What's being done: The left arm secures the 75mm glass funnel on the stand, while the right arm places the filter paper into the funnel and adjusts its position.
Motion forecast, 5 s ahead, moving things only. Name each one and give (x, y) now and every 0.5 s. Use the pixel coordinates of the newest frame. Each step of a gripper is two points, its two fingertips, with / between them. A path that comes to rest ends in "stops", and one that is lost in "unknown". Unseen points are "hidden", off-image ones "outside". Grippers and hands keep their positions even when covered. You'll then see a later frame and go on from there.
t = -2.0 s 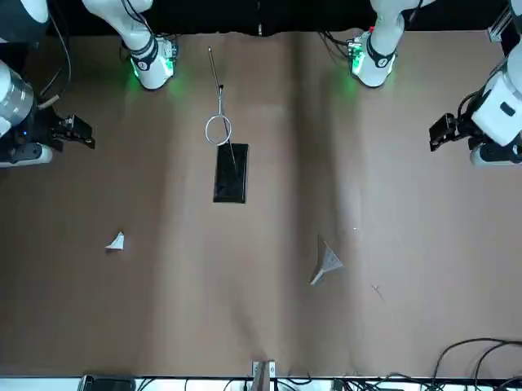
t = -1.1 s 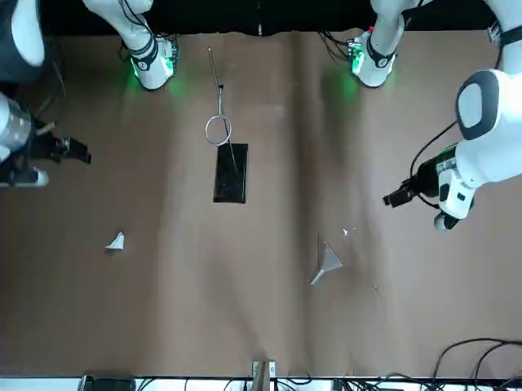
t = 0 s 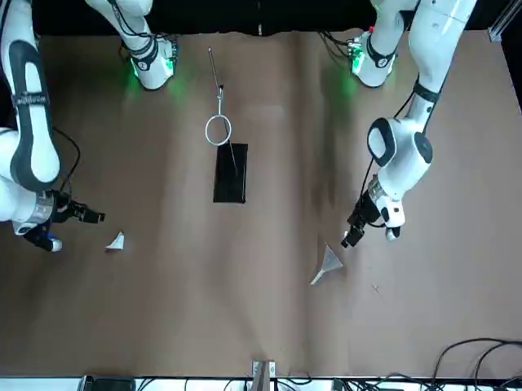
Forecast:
clear glass funnel: (328, 261) (328, 261) (328, 261) (328, 262) (326, 263) (327, 259) (330, 248) (341, 212) (329, 200) (330, 200) (327, 204)
white folded filter paper: (117, 242) (117, 242) (117, 242) (117, 242) (117, 242) (117, 242) (117, 242) (119, 241) (120, 239) (120, 217) (116, 181)
left gripper: (100, 222)/(105, 215) (107, 242)/(111, 235) (118, 248)/(116, 234) (120, 249)/(117, 240) (119, 251)/(116, 242) (118, 252)/(116, 244) (118, 252)/(116, 244) (118, 247)/(117, 243) (119, 245)/(117, 240) (120, 225)/(118, 220) (117, 190)/(115, 185)
right gripper: (346, 248)/(342, 243) (343, 264)/(337, 259) (338, 274)/(332, 269) (335, 271)/(331, 267) (336, 269)/(332, 265) (337, 263)/(334, 258) (340, 252)/(337, 247) (350, 218)/(346, 213) (338, 207)/(334, 202) (338, 207)/(334, 202) (333, 208)/(331, 202)

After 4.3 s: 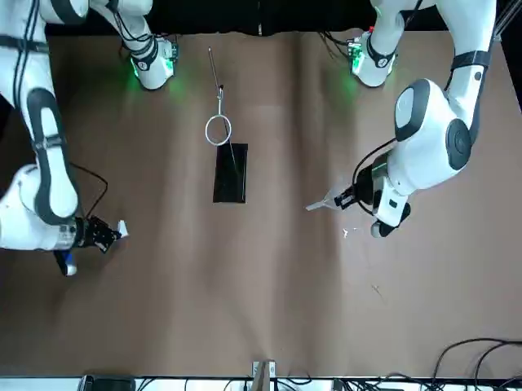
clear glass funnel: (330, 198) (329, 204) (324, 204) (322, 198) (321, 197) (321, 197) (296, 181) (265, 138) (237, 105) (222, 100) (209, 96)
white folded filter paper: (122, 231) (118, 192) (113, 160) (123, 157) (124, 156) (125, 156) (131, 155) (139, 152) (146, 148) (151, 145) (156, 142)
left gripper: (122, 237)/(119, 232) (117, 200)/(116, 195) (115, 169)/(113, 165) (127, 165)/(126, 161) (128, 165)/(127, 160) (129, 165)/(127, 160) (133, 163)/(131, 159) (141, 161)/(139, 157) (148, 159)/(146, 154) (153, 156)/(151, 152) (158, 154)/(155, 150)
right gripper: (338, 205)/(334, 200) (336, 210)/(333, 204) (329, 204)/(327, 199) (325, 196)/(324, 192) (324, 194)/(322, 190) (323, 189)/(321, 184) (300, 167)/(297, 163) (272, 123)/(268, 119) (248, 91)/(243, 86) (234, 88)/(230, 83) (223, 87)/(218, 82)

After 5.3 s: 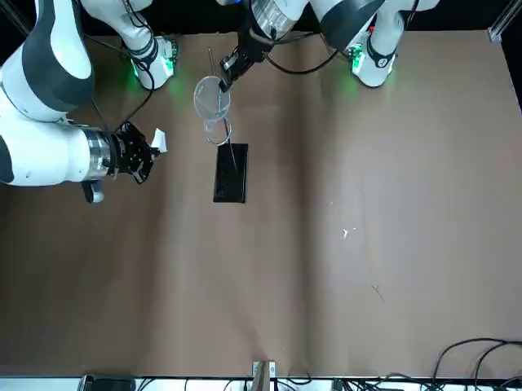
clear glass funnel: (212, 101) (215, 107) (217, 112) (217, 116) (217, 121) (216, 124) stops
white folded filter paper: (159, 142) (160, 142) (164, 138) (170, 134) (177, 129) (179, 129) (184, 125) (206, 120) (218, 116) (218, 123) (218, 127)
left gripper: (160, 152)/(157, 148) (161, 152)/(158, 148) (165, 150)/(162, 146) (172, 145)/(170, 141) (179, 141)/(177, 137) (181, 140)/(179, 136) (185, 137)/(183, 133) (207, 131)/(205, 126) (222, 126)/(219, 122) (220, 134)/(217, 126) (225, 145)/(213, 114)
right gripper: (225, 91)/(221, 86) (228, 96)/(224, 92) (228, 102)/(224, 97) (228, 106)/(224, 102) (228, 111)/(224, 107) (226, 114)/(223, 110) (223, 117)/(218, 115) (238, 141)/(233, 136) (286, 165)/(279, 163) (349, 171)/(342, 167) (384, 171)/(378, 166)

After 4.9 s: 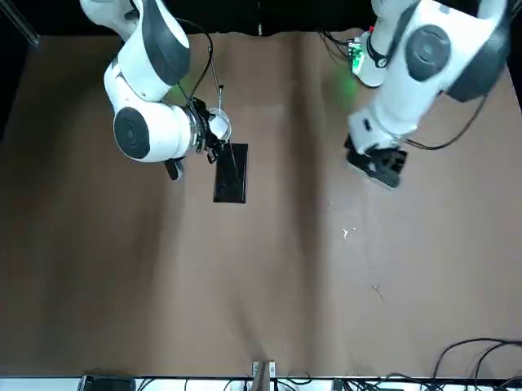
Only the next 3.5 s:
left gripper: (226, 143)/(214, 116) (223, 153)/(206, 110) (196, 168)/(183, 129) (159, 179)/(153, 151) (122, 190)/(123, 173) (96, 194)/(100, 185) (89, 183)/(92, 174) (82, 172)/(85, 163)
right gripper: (383, 173)/(376, 169) (386, 167)/(383, 161) (400, 172)/(397, 166) (409, 161)/(406, 154) (418, 149)/(416, 142) (424, 142)/(422, 134) stops

